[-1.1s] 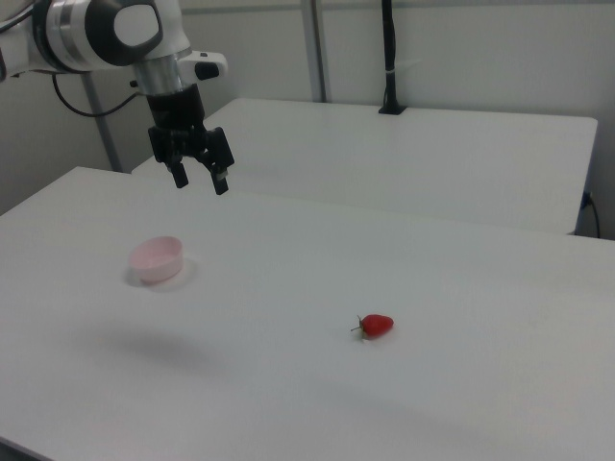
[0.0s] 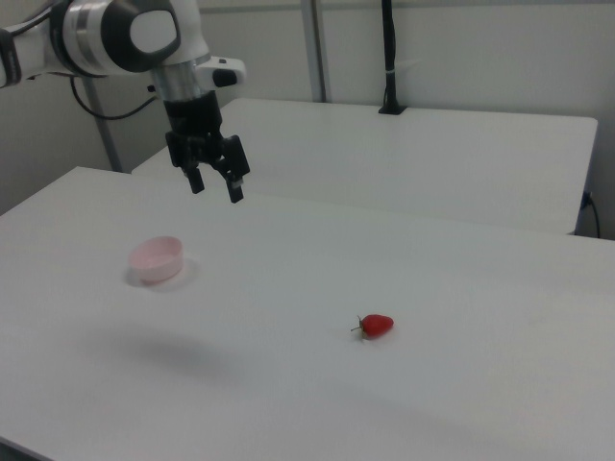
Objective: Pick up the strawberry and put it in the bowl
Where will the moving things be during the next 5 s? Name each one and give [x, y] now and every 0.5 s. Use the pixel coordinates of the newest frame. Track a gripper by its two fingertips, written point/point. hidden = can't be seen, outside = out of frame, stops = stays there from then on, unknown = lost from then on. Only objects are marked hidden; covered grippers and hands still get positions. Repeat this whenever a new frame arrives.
red strawberry: [376, 326] [376, 326] [376, 326] [376, 326] [376, 326] [371, 322] [276, 261] [209, 235] [173, 250] [160, 256] [157, 259]
gripper: [239, 200]/[203, 192] [279, 222]/[246, 207] [338, 269]/[317, 245] [372, 310]/[360, 284] [380, 327]/[370, 308] [380, 333]/[373, 321] [293, 251]/[283, 243] [205, 231]/[194, 225] [161, 241]/[149, 237] [170, 235]/[144, 228] [191, 193]/[156, 188]

